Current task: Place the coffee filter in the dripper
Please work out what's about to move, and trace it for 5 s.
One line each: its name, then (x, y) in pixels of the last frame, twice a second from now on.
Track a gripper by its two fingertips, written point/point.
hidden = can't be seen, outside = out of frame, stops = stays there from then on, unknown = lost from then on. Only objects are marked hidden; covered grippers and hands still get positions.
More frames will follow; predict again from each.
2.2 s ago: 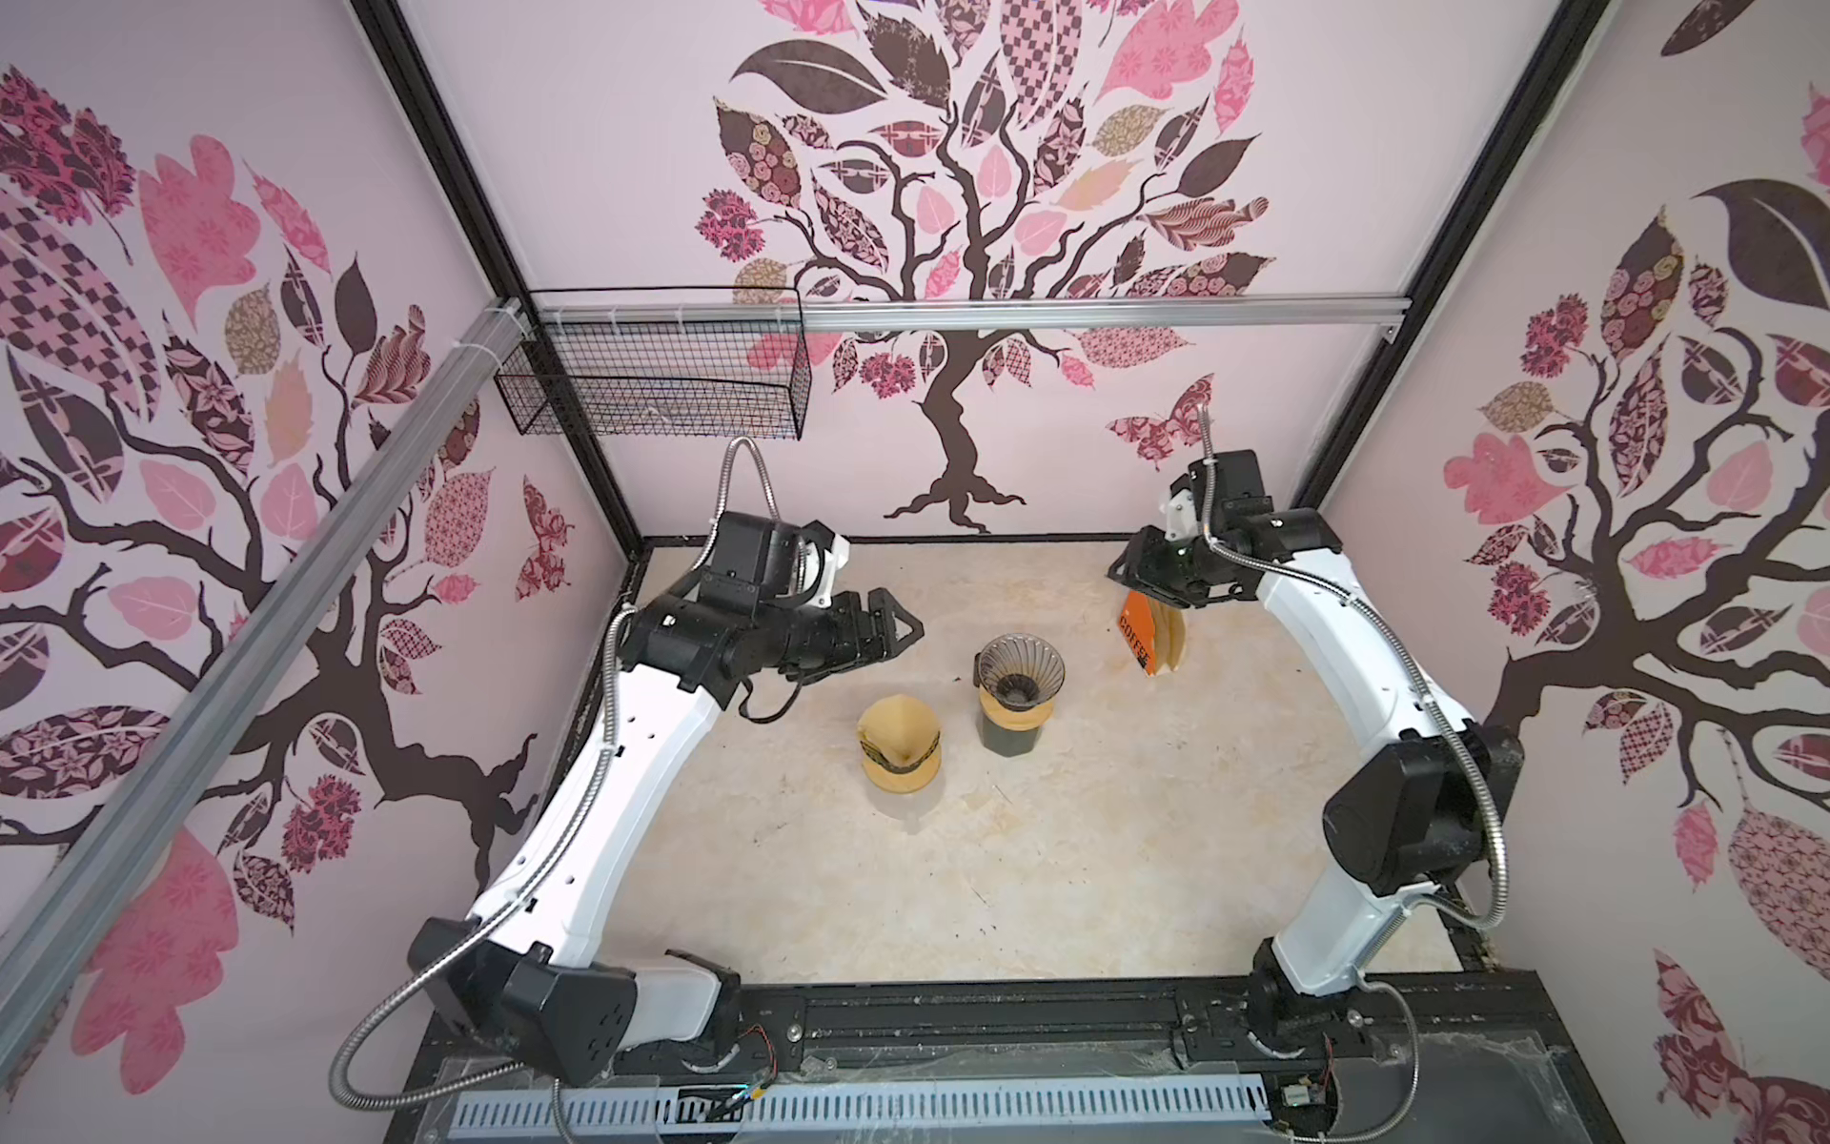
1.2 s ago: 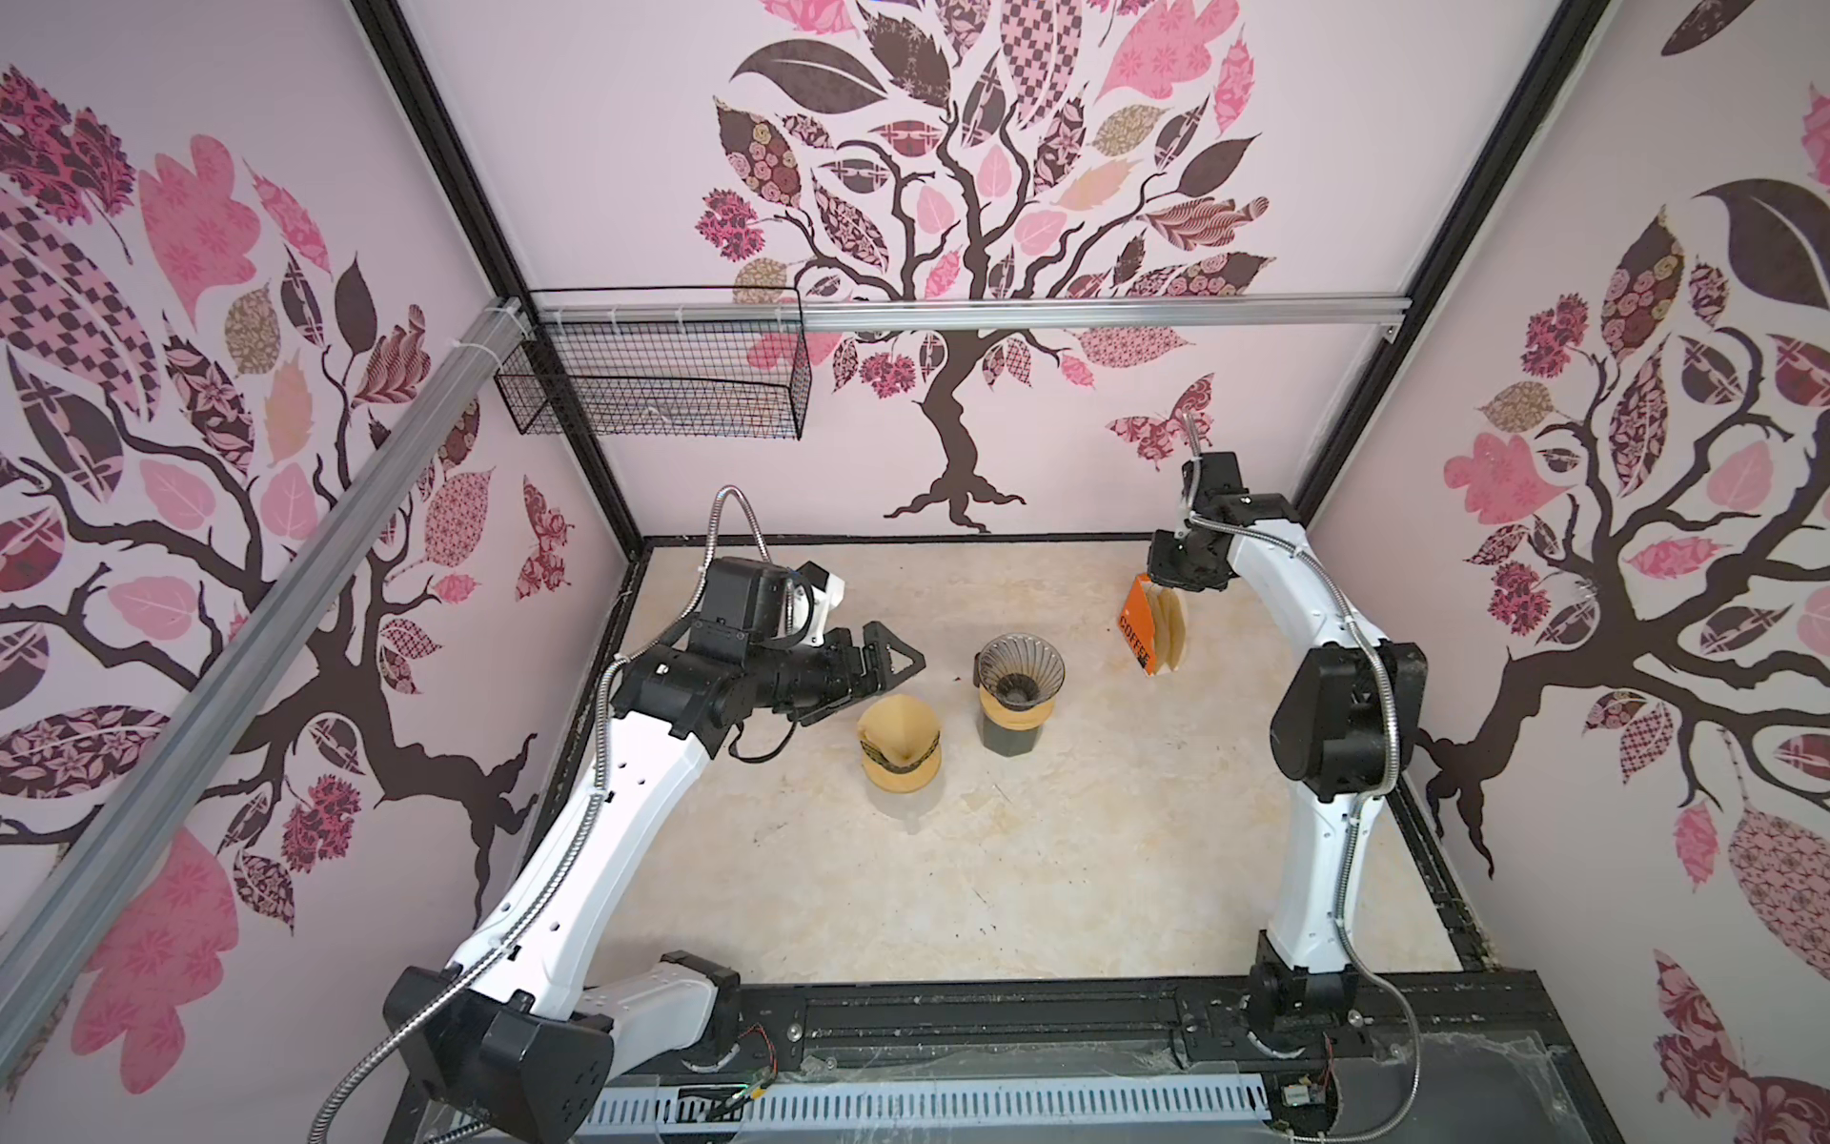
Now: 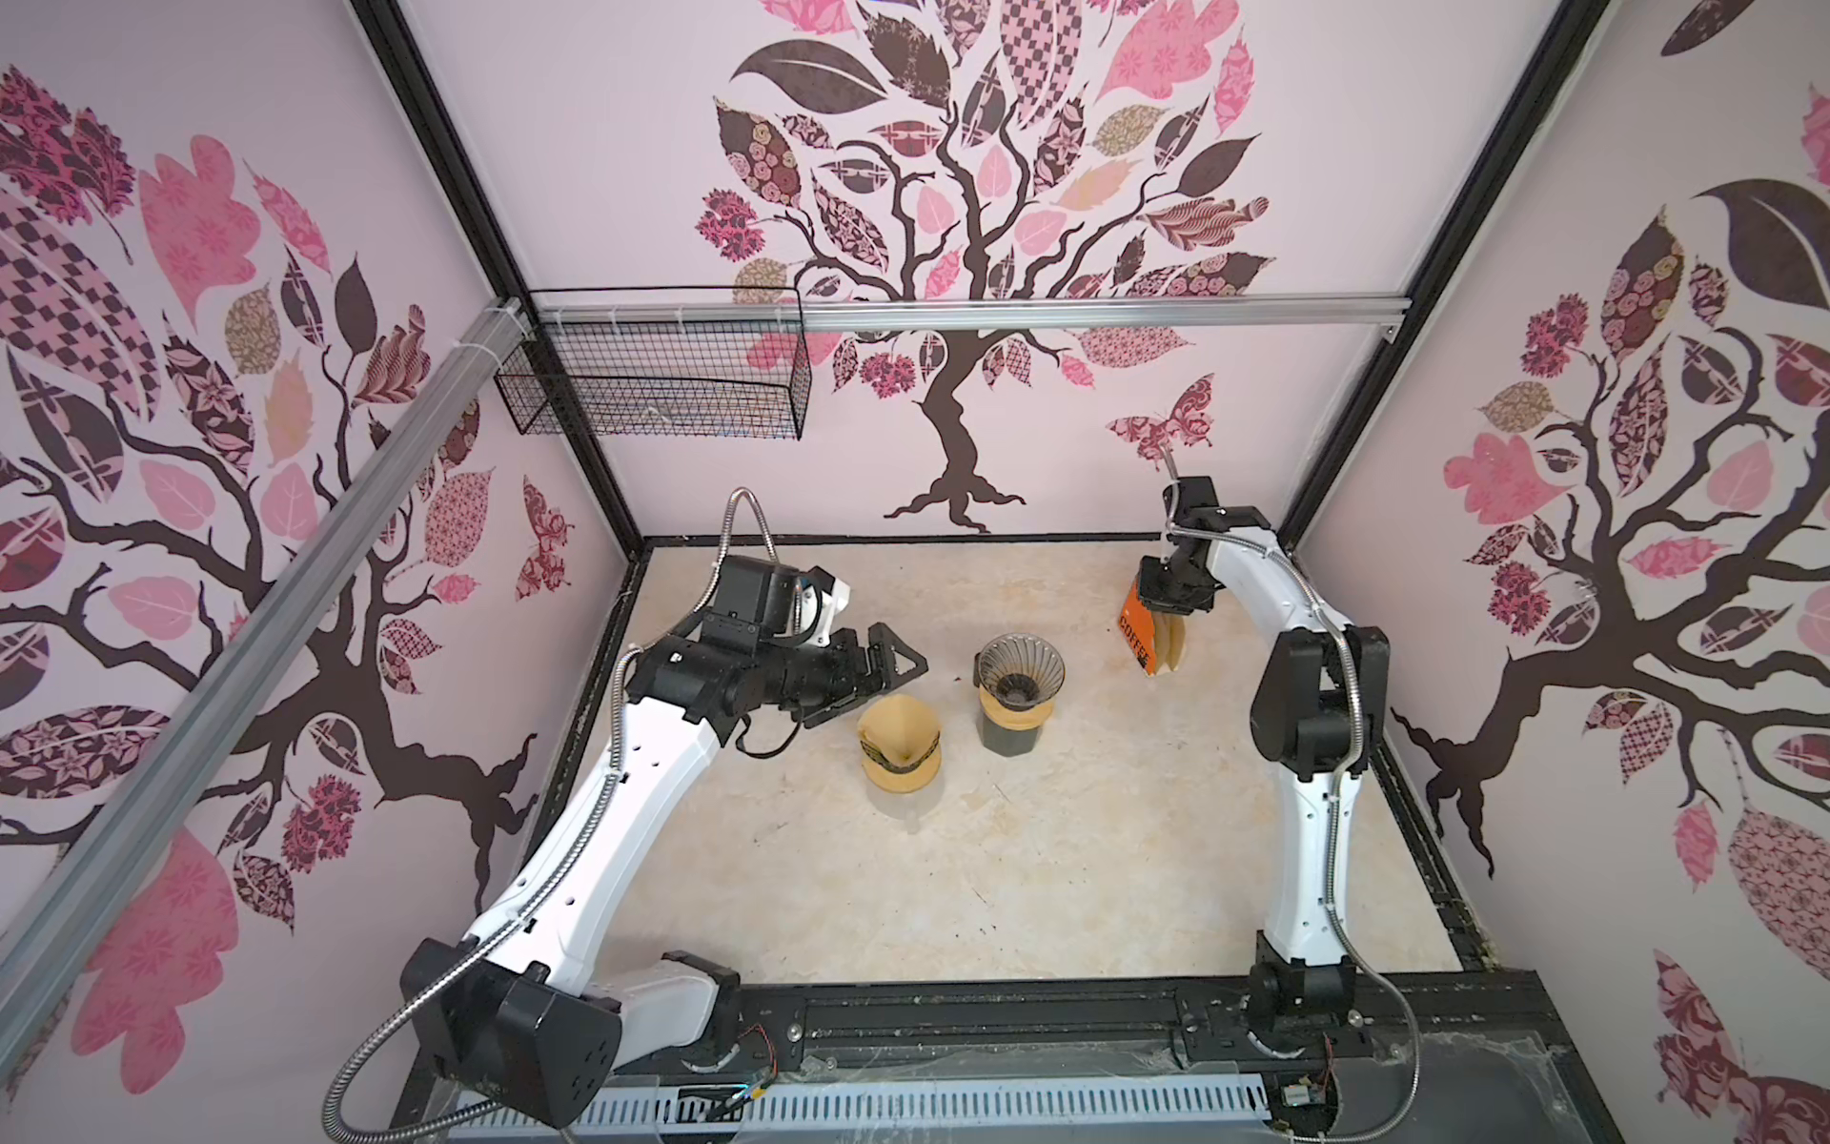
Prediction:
brown paper coffee filter: (1167, 632) (1167, 634) (1167, 634) (1167, 630) (1167, 620) (1167, 598) (1172, 578) (1173, 549) (1147, 541) (1095, 566) (1052, 609)
left gripper: (926, 669)/(926, 661) (926, 669)/(926, 661) (927, 669)/(927, 661) (929, 669)/(929, 661) (930, 669)/(930, 660) (932, 666)/(932, 658) (935, 666)/(935, 658) (929, 663)/(929, 655) (932, 658)/(932, 649) (929, 638)/(929, 629) (935, 632)/(935, 623)
right gripper: (1149, 609)/(1164, 609) (1149, 612)/(1164, 612) (1157, 611)/(1163, 611) (1161, 606)/(1167, 606) (1163, 593)/(1168, 593) (1170, 566)/(1175, 566) (1182, 550)/(1187, 550) (1191, 523)/(1194, 517) (1167, 521)/(1170, 515) (1121, 546)/(1124, 541) (1078, 583)/(1081, 578)

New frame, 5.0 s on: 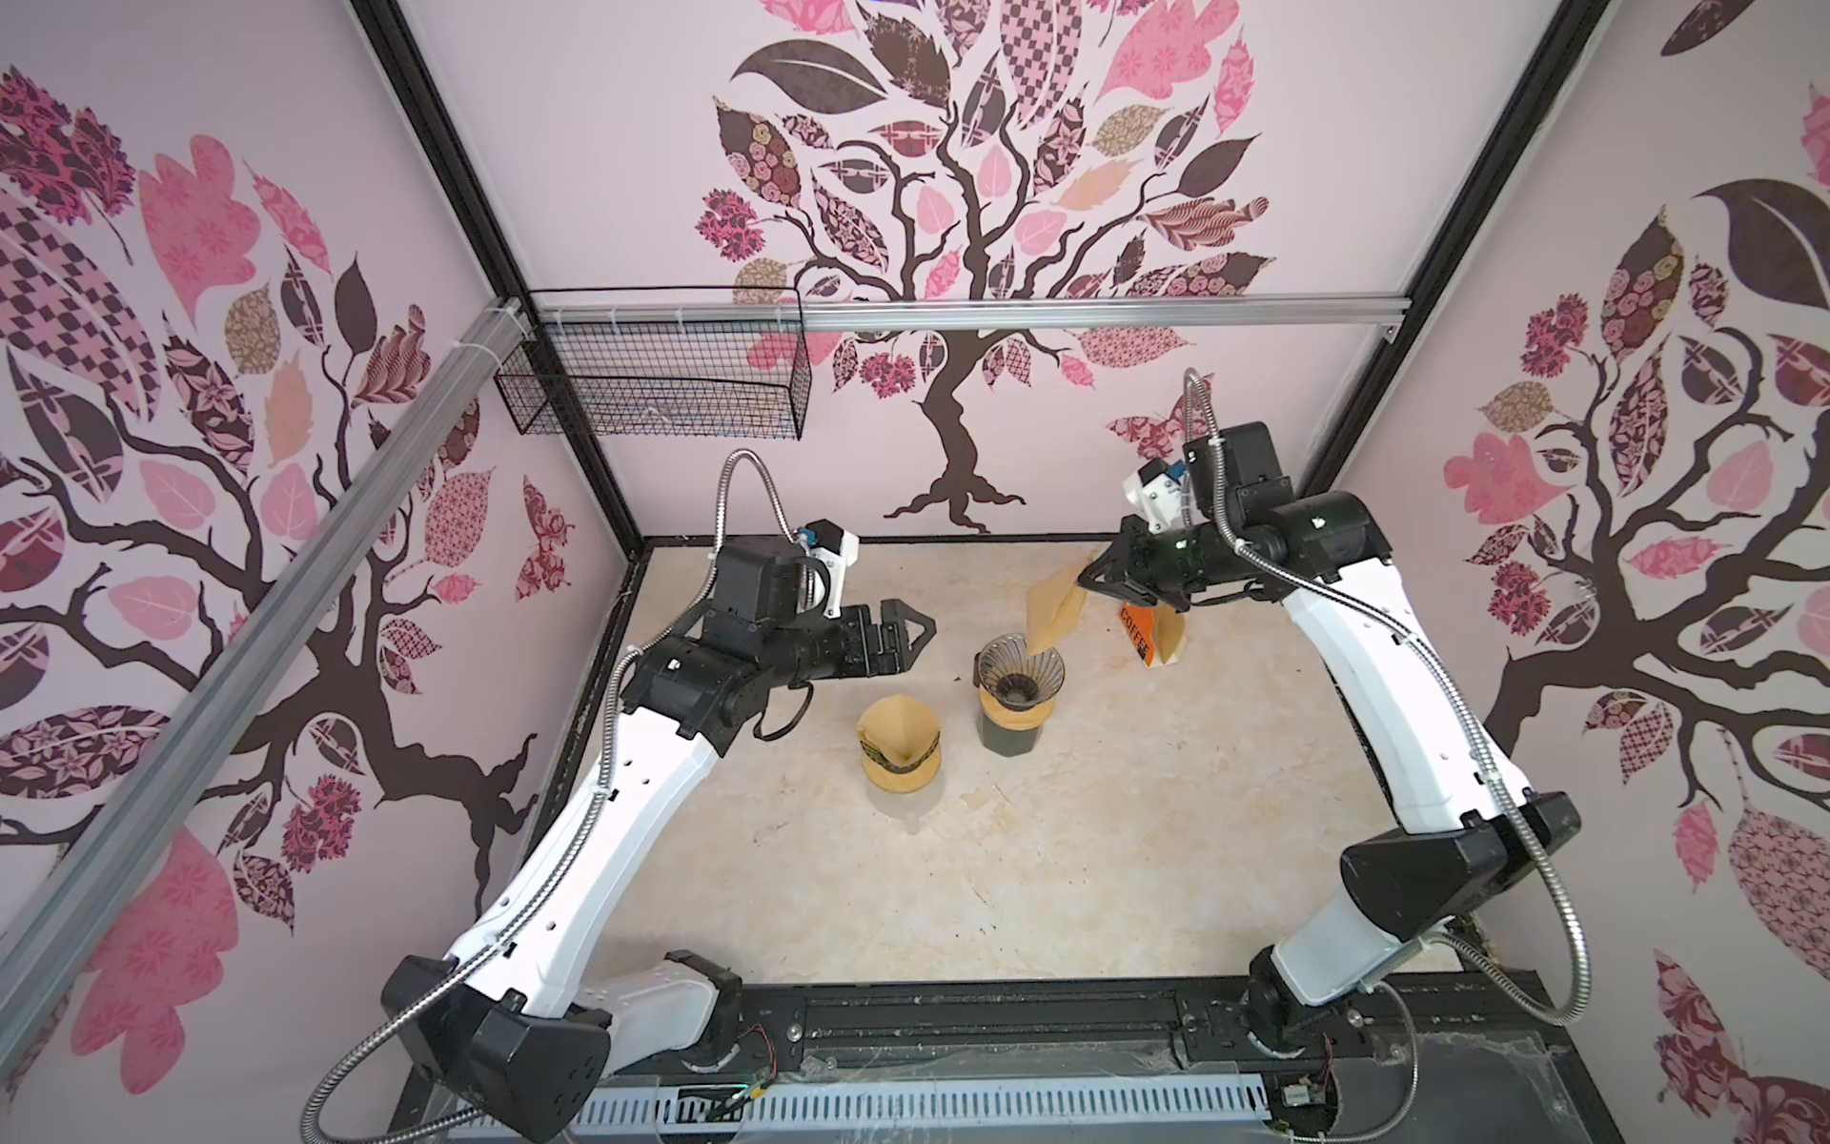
brown paper coffee filter: (1052, 609) (1044, 654) (1040, 665) (1033, 669) (1035, 668) (1034, 666) stops
left gripper: (935, 632)/(935, 623) (962, 639)/(962, 630) (990, 650)/(990, 641) (1013, 667)/(1013, 656) (1022, 665)/(1022, 654) (1023, 668)/(1024, 657) (1021, 664)/(1024, 652) stops
right gripper: (1078, 583)/(1081, 578) (1063, 624)/(1066, 618) (1056, 638)/(1059, 632) (1053, 648)/(1056, 643) (1055, 646)/(1058, 641) (1055, 647)/(1057, 641) (1051, 650)/(1053, 644) (1041, 654)/(1044, 647) (1033, 660)/(1036, 650) stops

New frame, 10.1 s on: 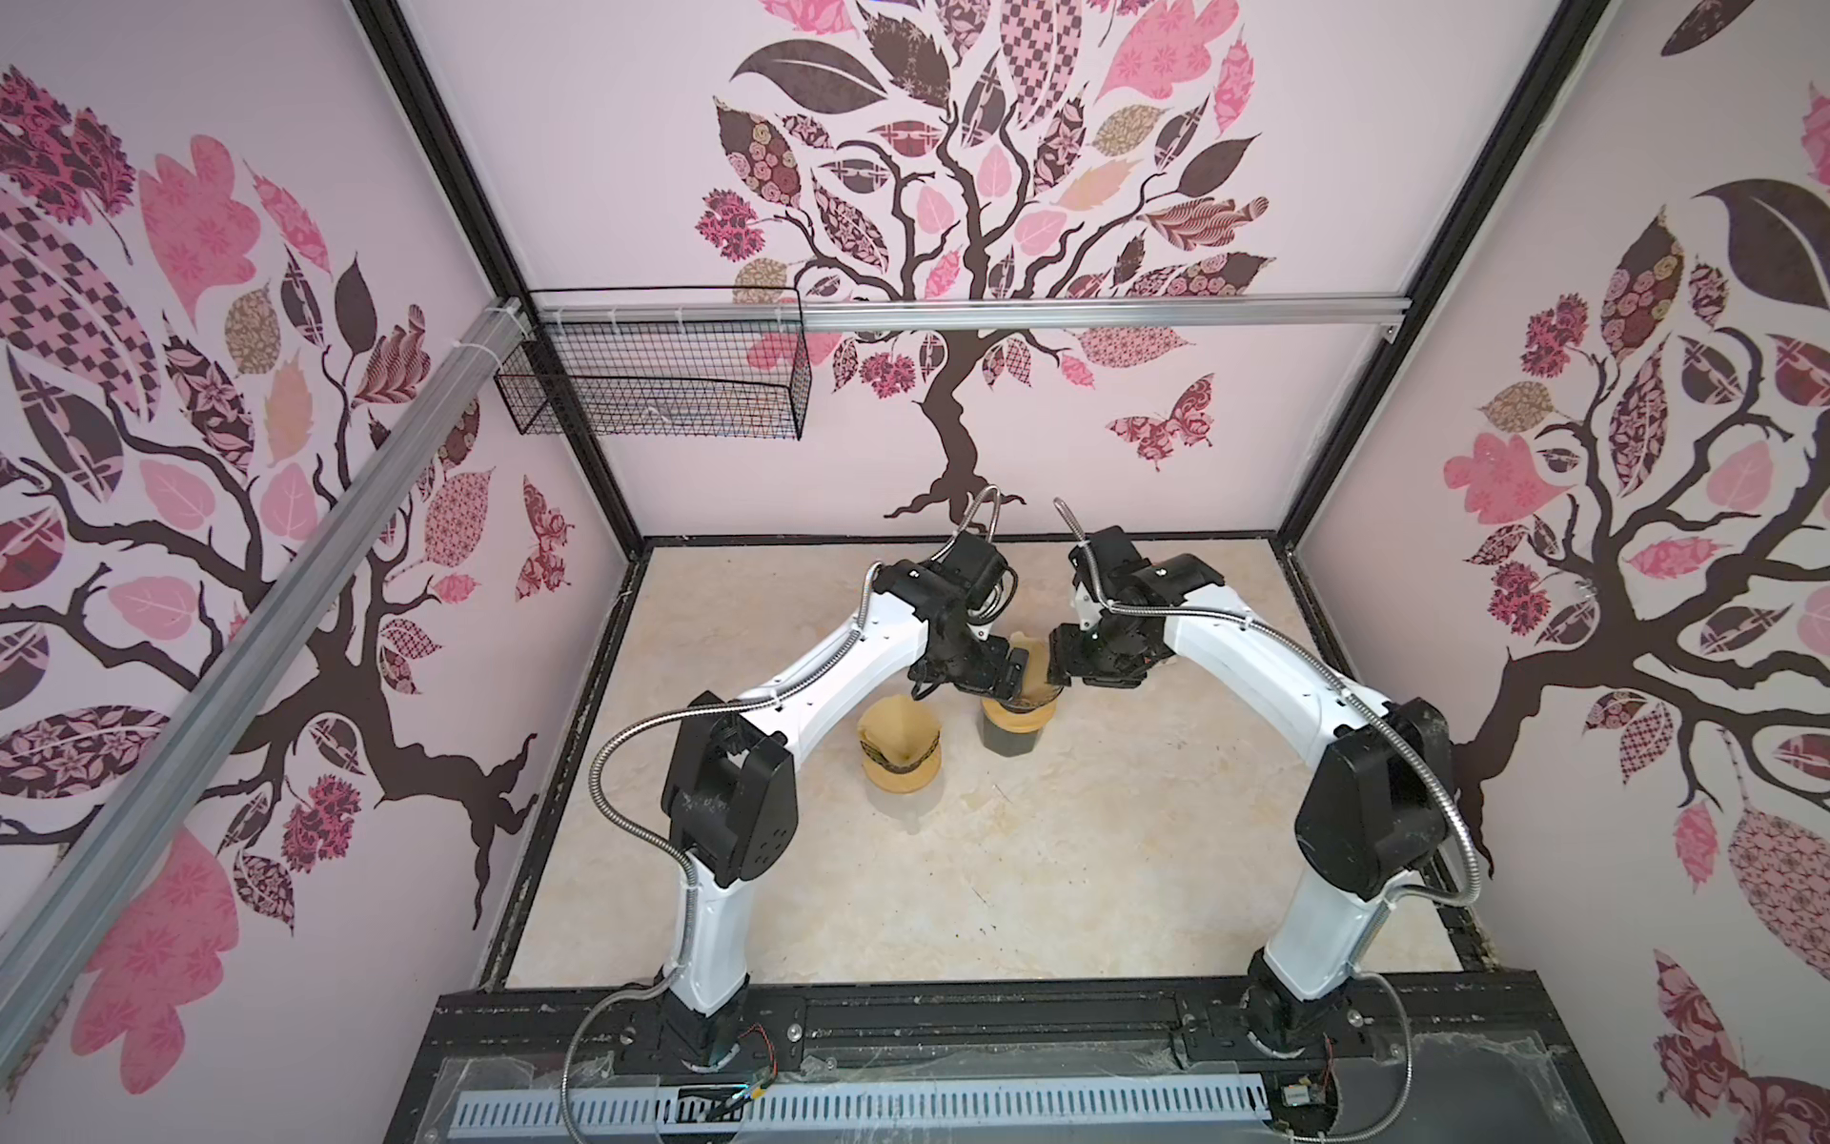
left gripper: (1021, 686)/(1026, 672) (1021, 684)/(1026, 669) (1019, 679)/(1025, 661) (1014, 666)/(1019, 646) (995, 623)/(995, 603) (860, 590)/(852, 564) (769, 655)/(754, 624) (747, 700)/(733, 670) (765, 711)/(751, 675) stops
right gripper: (1047, 681)/(1052, 649) (1047, 681)/(1052, 649) (1043, 674)/(1049, 643) (1041, 663)/(1047, 632) (1041, 632)/(1049, 601) (1079, 585)/(1089, 552) (1103, 596)/(1110, 562) (1123, 628)/(1131, 593) (1144, 647)/(1154, 611) (1160, 683)/(1171, 646) (1166, 724)/(1176, 683)

